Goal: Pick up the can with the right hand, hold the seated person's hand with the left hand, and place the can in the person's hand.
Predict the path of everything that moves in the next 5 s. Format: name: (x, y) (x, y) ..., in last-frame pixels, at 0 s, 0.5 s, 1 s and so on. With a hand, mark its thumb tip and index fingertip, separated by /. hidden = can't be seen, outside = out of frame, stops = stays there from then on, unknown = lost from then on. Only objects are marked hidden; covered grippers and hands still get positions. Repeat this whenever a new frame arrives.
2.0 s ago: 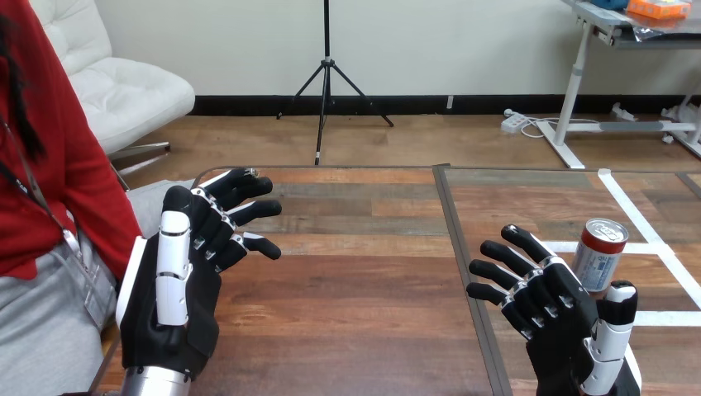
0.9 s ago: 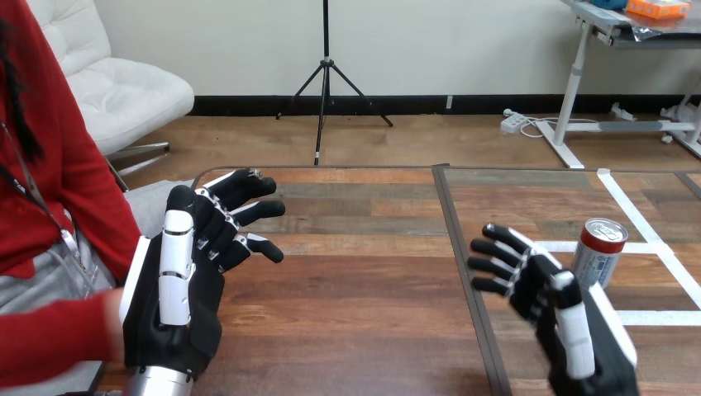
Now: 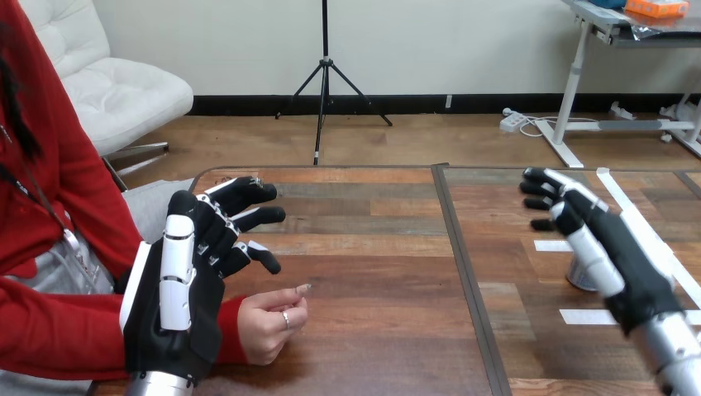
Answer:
left robot hand: (183, 196)/(260, 182) (181, 200)/(257, 188) (182, 201)/(259, 189) (184, 201)/(261, 191) (185, 201)/(263, 193) (186, 201)/(266, 195) (185, 201)/(268, 199) (183, 200)/(271, 202) (182, 199)/(274, 205) stops
right robot hand: (556, 208)/(526, 173) (564, 178)/(554, 148) (568, 163)/(579, 127) (567, 169)/(593, 133) (562, 189)/(600, 155) (557, 209)/(607, 178) (551, 225)/(602, 194) (543, 240)/(596, 208) (539, 251)/(590, 217) (542, 256)/(584, 219) (552, 258)/(577, 221)

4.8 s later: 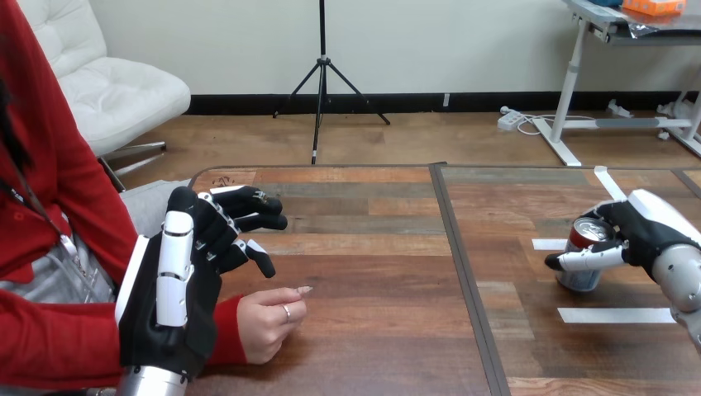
red and silver can: (585, 255) (583, 259) (582, 261) (582, 263) (582, 265) (577, 265) (573, 264) (570, 261) stops
left robot hand: (183, 193)/(277, 203) (183, 189)/(279, 203) (180, 189)/(276, 203) (176, 189)/(273, 203) (173, 188)/(269, 202) (227, 217)/(266, 207) (265, 255)/(263, 213) (280, 309)/(262, 220) (287, 343)/(276, 243) (282, 357)/(278, 258) (274, 365)/(274, 269)
right robot hand: (547, 260)/(578, 220) (561, 254)/(574, 223) (559, 255)/(574, 225) (556, 257)/(573, 227) (554, 258)/(573, 229) (549, 259)/(568, 229) (546, 258)/(564, 227) (544, 254)/(561, 223) stops

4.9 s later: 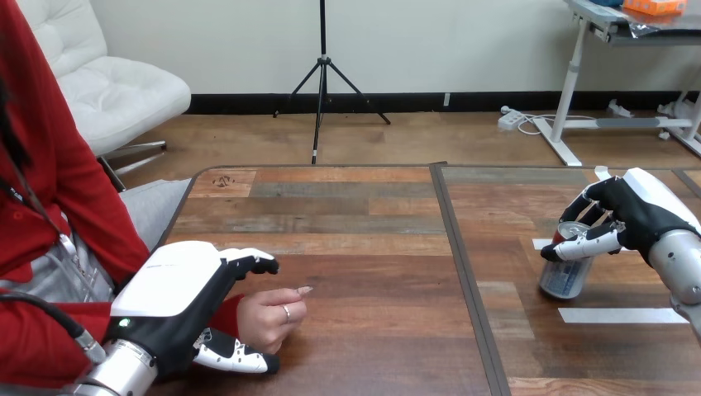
red and silver can: (568, 260) (568, 260) (567, 260) (566, 259) (565, 256) (563, 252) stops
left robot hand: (276, 364)/(276, 267) (266, 370)/(265, 275) (260, 373)/(260, 277) (256, 375)/(259, 279) (253, 375)/(261, 281) (251, 375)/(258, 284) (247, 372)/(253, 286) (241, 368)/(245, 286) (236, 363)/(237, 287) (233, 362)/(231, 287) (232, 362)/(228, 287)
person's hand: (310, 289)/(303, 303) (310, 289)/(303, 303) (312, 291)/(305, 305) (318, 296)/(310, 310) (328, 307)/(318, 318) (336, 313)/(325, 325) (341, 317)/(329, 328) stops

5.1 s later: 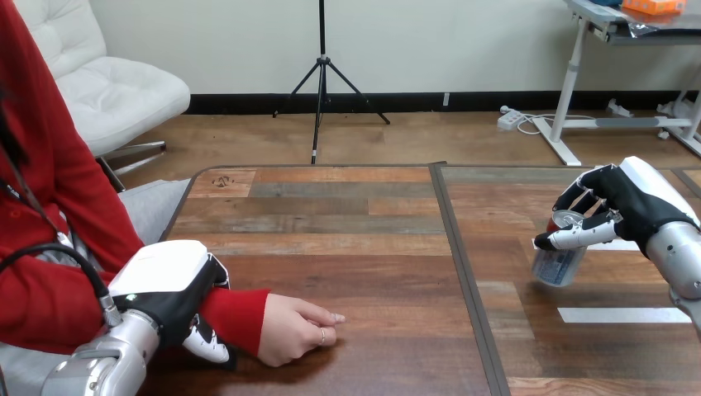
red and silver can: (561, 248) (561, 248) (561, 248) (561, 248) (560, 249) (559, 251) (556, 252) (549, 254) (545, 255) (540, 250) (532, 234)
left robot hand: (232, 362)/(228, 288) (235, 361)/(227, 288) (239, 360)/(229, 288) (242, 359)/(231, 288) (247, 354)/(235, 283) (253, 346)/(239, 275) (258, 339)/(243, 267) (262, 335)/(246, 264) (264, 332)/(248, 262) (267, 329)/(250, 259) (271, 326)/(254, 257)
right robot hand: (536, 242)/(553, 210) (536, 242)/(553, 210) (536, 241)/(553, 210) (536, 241)/(553, 210) (535, 241)/(552, 211) (533, 242)/(551, 211) (531, 243)/(548, 213) (525, 245)/(541, 215) (521, 246)/(538, 216) (516, 241)/(533, 210) (507, 227)/(525, 194)
person's hand: (343, 318)/(333, 329) (341, 316)/(332, 328) (341, 312)/(332, 324) (343, 308)/(334, 321) (347, 301)/(342, 315) (353, 289)/(353, 305) (357, 277)/(366, 299) (355, 262)/(386, 307) (354, 258)/(391, 308) (355, 256)/(393, 306) (356, 255)/(397, 302)

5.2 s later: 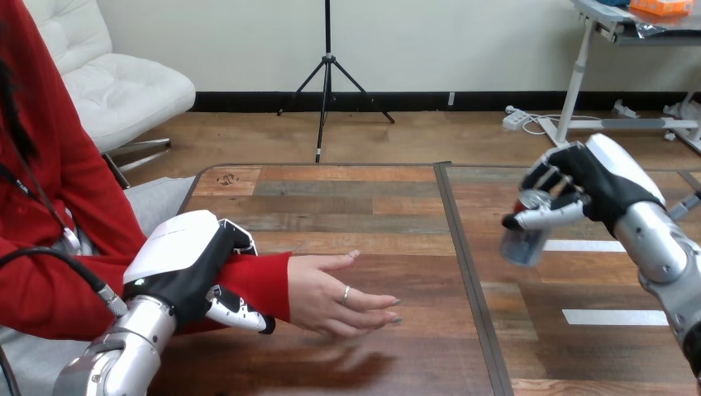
red and silver can: (529, 228) (499, 213) (469, 199) (443, 190) (423, 190) (407, 196) (394, 202) (380, 209) (371, 210) (370, 205) (373, 198)
left robot hand: (273, 325)/(255, 256) (280, 320)/(260, 251) (286, 316)/(265, 246) (292, 308)/(270, 239) (296, 298)/(273, 230) (300, 292)/(275, 223) (302, 289)/(276, 220) (303, 285)/(278, 217) (304, 282)/(278, 215) (304, 280)/(277, 214) (311, 271)/(284, 206)
right robot hand: (504, 222)/(521, 188) (474, 209)/(491, 174) (445, 196)/(460, 160) (419, 187)/(432, 149) (400, 189)/(412, 150) (384, 196)/(395, 157) (370, 203)/(380, 165) (355, 211)/(365, 173) (345, 214)/(355, 175) (344, 209)/(353, 169) (341, 200)/(350, 156)
person's hand: (357, 254)/(399, 301) (360, 245)/(404, 292) (364, 235)/(409, 282) (362, 223)/(411, 268) (352, 208)/(409, 249) (348, 203)/(407, 242) (351, 204)/(403, 239) (353, 205)/(400, 237) (354, 204)/(397, 233) (353, 199)/(396, 227) (355, 192)/(399, 219)

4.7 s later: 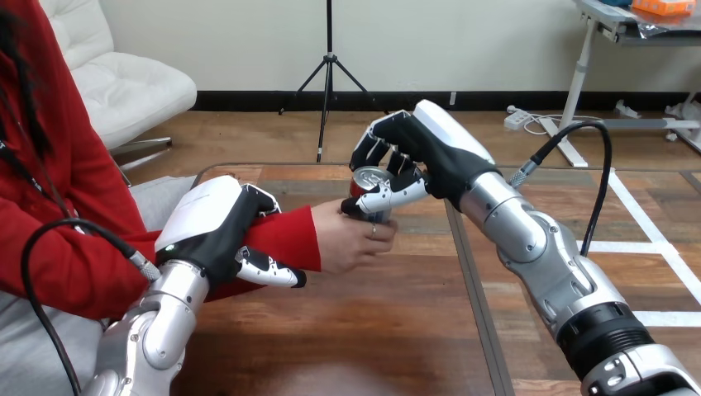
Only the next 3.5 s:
red and silver can: (370, 203) (375, 194) (380, 186) (385, 181) (389, 197) (347, 232) (280, 249) hidden
left robot hand: (303, 279)/(277, 213) (317, 265)/(288, 200) (330, 251)/(299, 188) (349, 228)/(316, 162) (391, 172)/(355, 88) (397, 155)/(366, 89) (394, 158)/(365, 98) (351, 156)/(349, 92)
right robot hand: (343, 207)/(352, 166) (341, 195)/(349, 150) (338, 183)/(346, 133) (334, 168)/(342, 113) (324, 137)/(331, 79) (352, 123)/(349, 82) (377, 136)/(361, 105) (437, 160)/(395, 110)
person's hand: (353, 197)/(395, 224) (356, 189)/(401, 215) (359, 181)/(406, 206) (362, 178)/(411, 202) (367, 191)/(411, 217) (327, 223)/(370, 248) (258, 236)/(303, 255) (236, 242)/(268, 253)

